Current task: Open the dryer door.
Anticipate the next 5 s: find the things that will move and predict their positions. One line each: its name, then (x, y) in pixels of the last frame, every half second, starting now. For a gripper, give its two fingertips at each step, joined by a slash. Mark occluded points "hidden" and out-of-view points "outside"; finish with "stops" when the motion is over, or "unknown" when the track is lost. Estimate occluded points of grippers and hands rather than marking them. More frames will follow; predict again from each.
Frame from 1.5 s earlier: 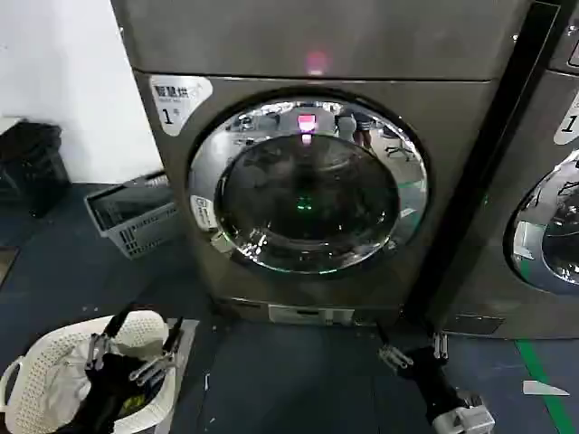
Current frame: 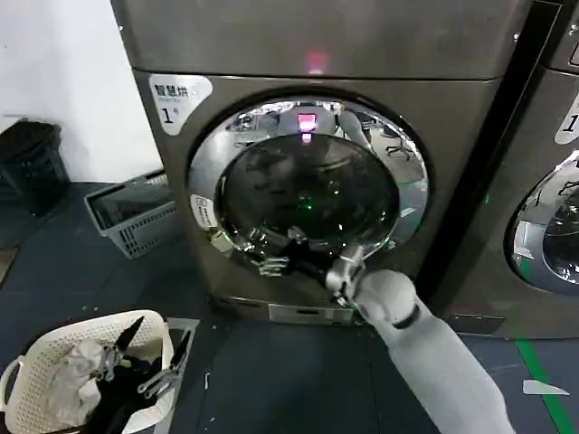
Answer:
round chrome and glass dryer door: (308, 185) (308, 185) (308, 185) (306, 188) (303, 198) (302, 218) (309, 244) (316, 259) (331, 273) (389, 299) (470, 311)
left gripper: (144, 316)/(190, 330) (145, 317)/(191, 331) (147, 318)/(193, 332) (142, 317)/(186, 330) (94, 304)/(137, 316) (101, 260)/(136, 270) (144, 235)/(173, 248) (226, 231)/(251, 249) (293, 241)/(314, 269) (348, 261)/(364, 300) (395, 275)/(413, 317)
right gripper: (242, 259)/(273, 228) (218, 248)/(247, 221) (196, 238)/(224, 215) (191, 248)/(218, 220) (191, 284)/(214, 242) (211, 337)/(223, 282) (247, 385)/(253, 321) (320, 382)/(324, 320) (427, 332)/(440, 290) (510, 291)/(534, 262) outside

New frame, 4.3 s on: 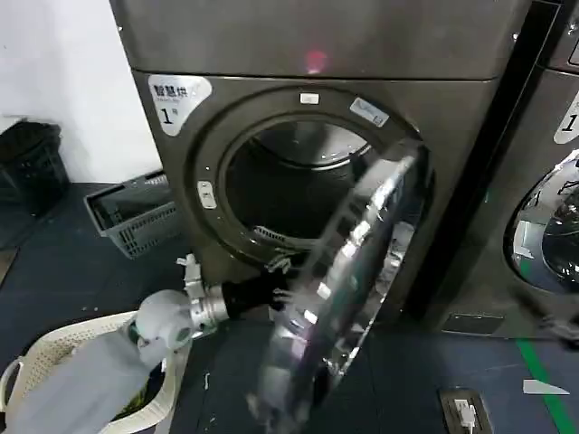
round chrome and glass dryer door: (348, 288) (450, 314) (501, 308) (543, 294) (543, 279) (543, 268) stops
left gripper: (329, 250)/(345, 287) (376, 277)/(394, 319) (423, 272)/(442, 314) (458, 265)/(479, 307) (437, 240)/(455, 283) (400, 224)/(418, 264) (297, 244)/(322, 276) (208, 276)/(224, 317) (147, 314)/(147, 358) (97, 329)/(86, 373) (82, 330)/(70, 375)

